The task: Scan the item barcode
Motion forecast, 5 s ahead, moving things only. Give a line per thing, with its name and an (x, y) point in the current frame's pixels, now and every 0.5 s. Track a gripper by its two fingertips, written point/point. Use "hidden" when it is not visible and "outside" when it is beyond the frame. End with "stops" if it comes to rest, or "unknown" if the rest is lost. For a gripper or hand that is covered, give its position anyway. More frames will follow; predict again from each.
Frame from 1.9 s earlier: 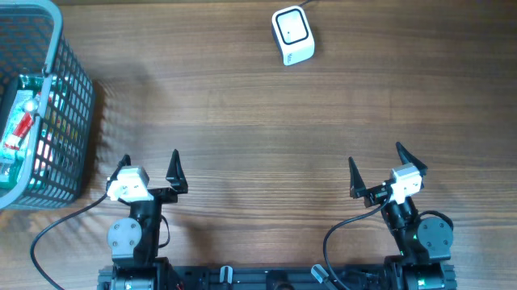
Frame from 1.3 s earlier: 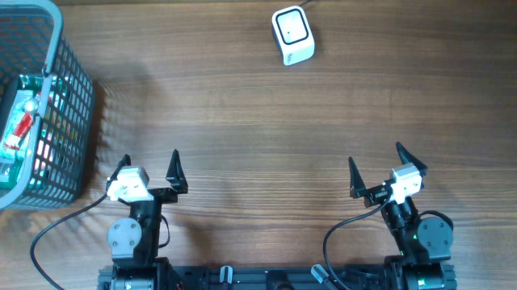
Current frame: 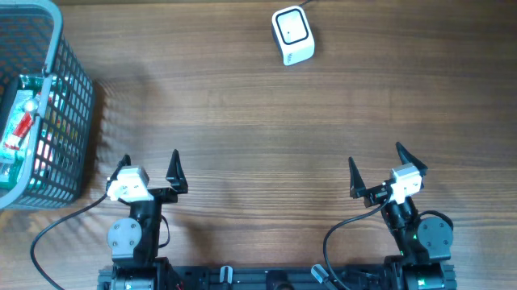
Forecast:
yellow liquid bottle: (36, 108) (36, 108) hidden hidden (36, 108) (36, 108) (36, 108) hidden (300, 114) hidden (326, 119)
robot's left gripper: (133, 155)/(174, 151) (133, 154)/(174, 151) (103, 161)/(153, 148) outside outside/(16, 91) (24, 118)/(51, 104) (33, 110)/(44, 104) outside (244, 63)/(254, 64) (325, 94)/(336, 95) (317, 107)/(356, 113)

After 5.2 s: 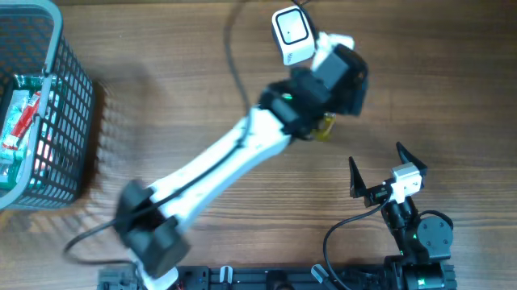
small red and white carton: (44, 149) (44, 149) (44, 149) (43, 152) (38, 160) (16, 133) (29, 100) (168, 115) (279, 126) stops
robot's left gripper: (315, 77)/(359, 87) outside outside/(24, 134) (17, 162)/(49, 132) (48, 166)/(68, 146) outside (29, 70)/(53, 53) (253, 95)/(275, 96) (270, 123)/(293, 125) (261, 114)/(299, 113) (139, 11)/(189, 3)

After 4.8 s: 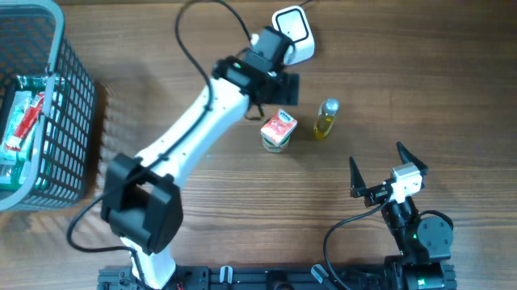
green 3M package: (29, 132) (29, 132) (29, 132) (29, 132) (29, 132) (35, 132) (42, 132) (44, 131) (28, 119) (78, 107) (179, 100)
red stick packet: (26, 122) (26, 122) (26, 122) (26, 121) (27, 119) (31, 119) (42, 118) (47, 118) (19, 99) (61, 83) (162, 76)
light teal packet: (19, 126) (19, 126) (19, 126) (19, 126) hidden hidden hidden hidden hidden hidden (194, 103)
robot's left gripper: (255, 89)/(294, 90) outside outside/(28, 113) (2, 137)/(42, 131) (16, 140)/(52, 131) (14, 135)/(50, 127) (28, 132)/(60, 122) (37, 131)/(66, 127) (48, 128)/(51, 127) outside (168, 82)/(171, 81)

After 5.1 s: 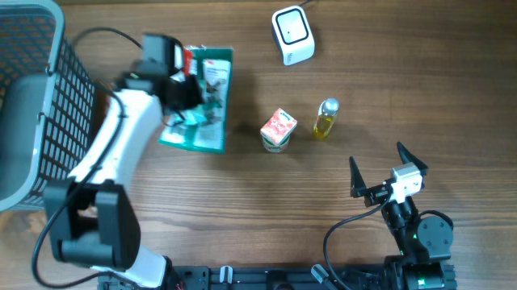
green 3M package: (200, 99) (215, 118) (221, 126) (221, 126) (225, 125) (234, 124) (234, 124) (236, 125) (240, 127) stops
red stick packet: (183, 75) hidden hidden (186, 101) hidden (187, 101) (193, 101) (219, 106) (230, 124) (228, 125) (224, 127)
light teal packet: (194, 103) (209, 119) (216, 126) (217, 126) (224, 125) (233, 123) (233, 123) (236, 124) (245, 126) stops
robot's left gripper: (191, 95)/(194, 94) (206, 118)/(225, 114) (194, 105)/(226, 98) (164, 115)/(166, 114) (217, 120)/(219, 120) (164, 89)/(178, 90) (185, 108)/(185, 108) (221, 116)/(221, 116) (224, 126)/(238, 131) (205, 124)/(219, 125) (204, 143)/(214, 142)

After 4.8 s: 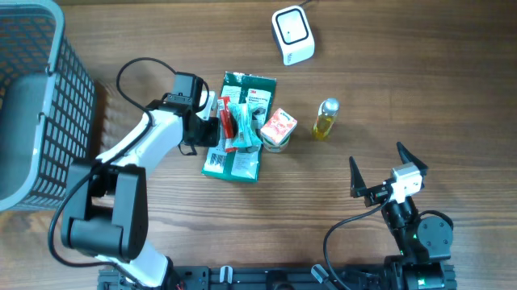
yellow liquid bottle: (326, 119) (326, 119) (326, 119) (326, 119) (326, 119) (326, 119) (326, 119) (326, 119) (326, 119) (326, 119) (333, 108)
green 3M package: (240, 127) (232, 132) (227, 135) stops
red stick packet: (227, 124) (219, 131) (214, 135) stops
light teal packet: (245, 126) (237, 130) (232, 133) stops
robot's left gripper: (208, 137)/(218, 138) (193, 158)/(202, 156) (138, 100)/(176, 81) (121, 107)/(159, 86) stops
robot's right gripper: (352, 158)/(395, 143) (352, 158)/(395, 143) (352, 158)/(395, 143) (352, 158)/(395, 143) (352, 158)/(395, 143) (353, 157)/(397, 143) (384, 145)/(429, 137) (348, 84)/(383, 90) (308, 109)/(344, 117) (316, 108)/(342, 114) (319, 112)/(341, 118)

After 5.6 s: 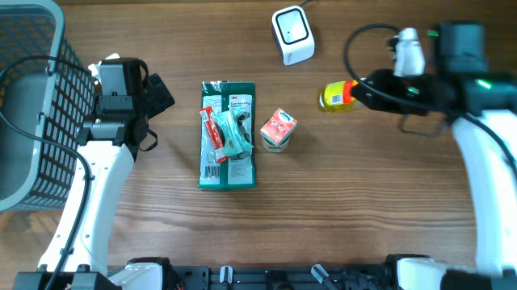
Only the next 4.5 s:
yellow liquid bottle: (343, 95) (330, 100) (331, 106) (354, 99) (330, 55) (307, 11) (307, 15) (351, 41) (407, 96) (397, 118)
robot's right gripper: (355, 92)/(366, 93) (350, 99)/(353, 98) (349, 103)/(349, 102) (378, 103)/(390, 106) (327, 15)/(343, 11) (295, 17)/(302, 8) (288, 22)/(297, 14) (335, 1)/outside (405, 97)/(418, 101) (389, 103)/(420, 111)

